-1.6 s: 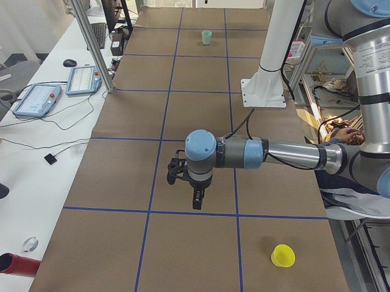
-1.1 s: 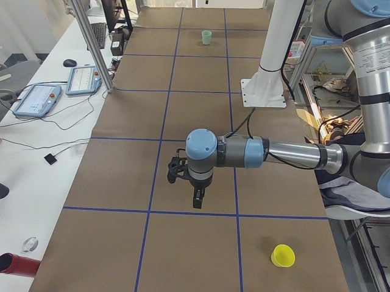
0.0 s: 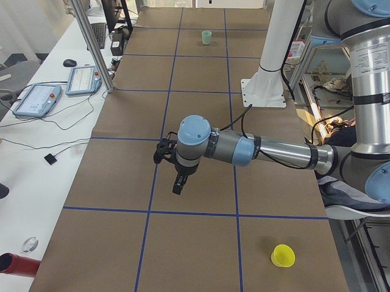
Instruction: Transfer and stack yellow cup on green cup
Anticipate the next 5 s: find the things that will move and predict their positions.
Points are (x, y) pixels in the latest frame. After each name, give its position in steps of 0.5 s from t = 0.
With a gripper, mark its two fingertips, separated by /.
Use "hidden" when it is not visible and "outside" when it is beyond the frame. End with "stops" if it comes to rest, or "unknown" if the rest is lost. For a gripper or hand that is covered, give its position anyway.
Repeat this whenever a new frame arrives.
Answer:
robot's left gripper: (178, 191)/(187, 171) (173, 185)/(181, 166) (168, 190)/(168, 168) (181, 209)/(167, 189) (203, 237)/(179, 222) (240, 260)/(209, 255) (271, 274)/(243, 282) (268, 264)/(246, 281) (264, 250)/(249, 269) (270, 237)/(259, 256) (273, 236)/(264, 256)

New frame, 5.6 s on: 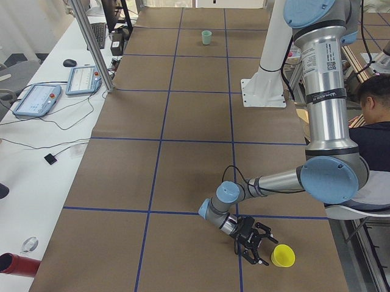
yellow cup: (283, 256) (285, 260) (286, 261) (287, 262) (288, 263) (298, 273) (307, 282) hidden hidden hidden (190, 291)
robot's left gripper: (278, 244)/(269, 265) (283, 250)/(276, 272) (289, 254)/(284, 276) (292, 254)/(288, 278) (294, 256)/(290, 277) (303, 263)/(299, 281) (319, 281)/outside outside outside outside outside

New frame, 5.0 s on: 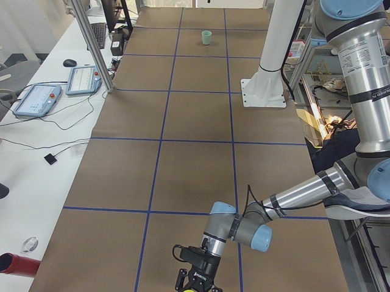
yellow cup: (190, 291) (172, 280) (156, 252) (144, 209) (143, 151) (150, 109) (162, 76) (185, 68) (190, 64) stops
robot's left gripper: outside outside/(162, 286) (158, 273)/(150, 255) (137, 221)/(137, 205) (137, 158)/(144, 145) (136, 103)/(147, 94) (159, 82)/(171, 76) (181, 73)/(193, 72) (188, 67)/(199, 68) stops
robot's right gripper: (209, 4)/outside (206, 3)/outside (204, 2)/outside (204, 2)/outside (203, 2)/outside outside outside outside (179, 14)/(179, 15) (184, 35)/(185, 34) (192, 50)/(192, 47)

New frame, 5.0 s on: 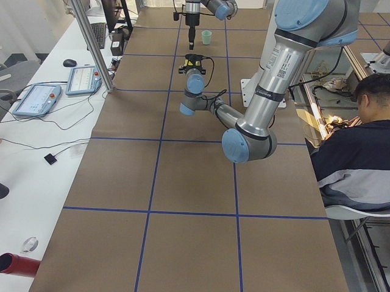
yellow cup: (191, 62) (193, 62) (196, 62) (197, 63) stops
robot's left gripper: (186, 67)/(197, 67) (187, 67)/(198, 68) (192, 65)/(203, 66) (193, 64)/(204, 65) (193, 65)/(204, 66) (193, 67)/(204, 68) stops
robot's right gripper: (192, 51)/(192, 48) (194, 56)/(194, 53) (197, 59)/(196, 56) (198, 61)/(198, 58) (200, 63)/(199, 61) (200, 65)/(200, 63) (201, 67)/(200, 65) (201, 68)/(201, 67) (201, 65)/(201, 64) (200, 62)/(200, 61) (199, 61)/(199, 61)

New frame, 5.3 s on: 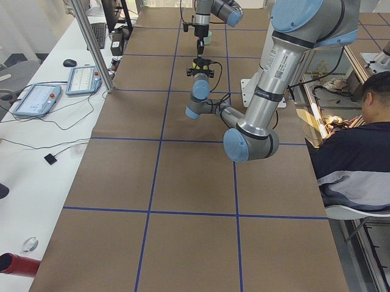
yellow cup: (199, 64) (193, 61) (186, 56) (172, 40) (165, 27) (166, 24) (171, 20) (178, 16) (186, 15) (195, 20) (205, 24)
robot's left gripper: (193, 68)/(208, 69) (193, 69)/(208, 70) (188, 68)/(202, 68) (173, 73)/(188, 70) (154, 93)/(167, 88) (147, 122)/(160, 116) (154, 154)/(165, 143) (161, 185)/(172, 171) (168, 202)/(178, 185) (169, 202)/(179, 184) (171, 202)/(182, 184)
robot's right gripper: (199, 61)/(199, 61) (196, 59)/(196, 59) (186, 48)/(186, 48) (173, 33)/(174, 33) (165, 20)/(165, 20) (166, 18)/(166, 18) (169, 12)/(169, 12) (176, 7)/(176, 7) (187, 8)/(187, 8) (201, 13)/(200, 13) (207, 18)/(207, 18)

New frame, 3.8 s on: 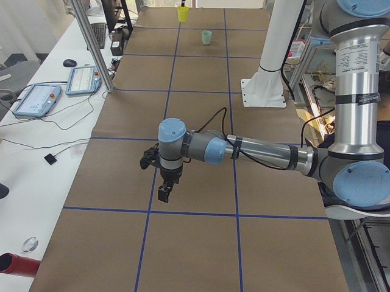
yellow cup: (183, 14) (192, 18) (201, 22) (208, 26) (207, 29) (207, 32) stops
robot's left gripper: (166, 201)/(176, 184) (169, 202)/(179, 184) (170, 202)/(180, 184) (172, 202)/(182, 183) (172, 202)/(182, 183) (172, 202)/(182, 183) (172, 202)/(182, 184) (175, 210)/(184, 191) (180, 218)/(187, 197) (183, 216)/(190, 194) (185, 217)/(192, 195)
robot's right gripper: (183, 7)/(183, 7) (196, 10)/(196, 10) (206, 16)/(206, 16) (206, 20)/(206, 20) (205, 21)/(205, 21) (205, 22)/(204, 21) (203, 22)/(201, 19) (192, 14)/(191, 10) (196, 2)/outside (201, 1)/outside (201, 1)/outside

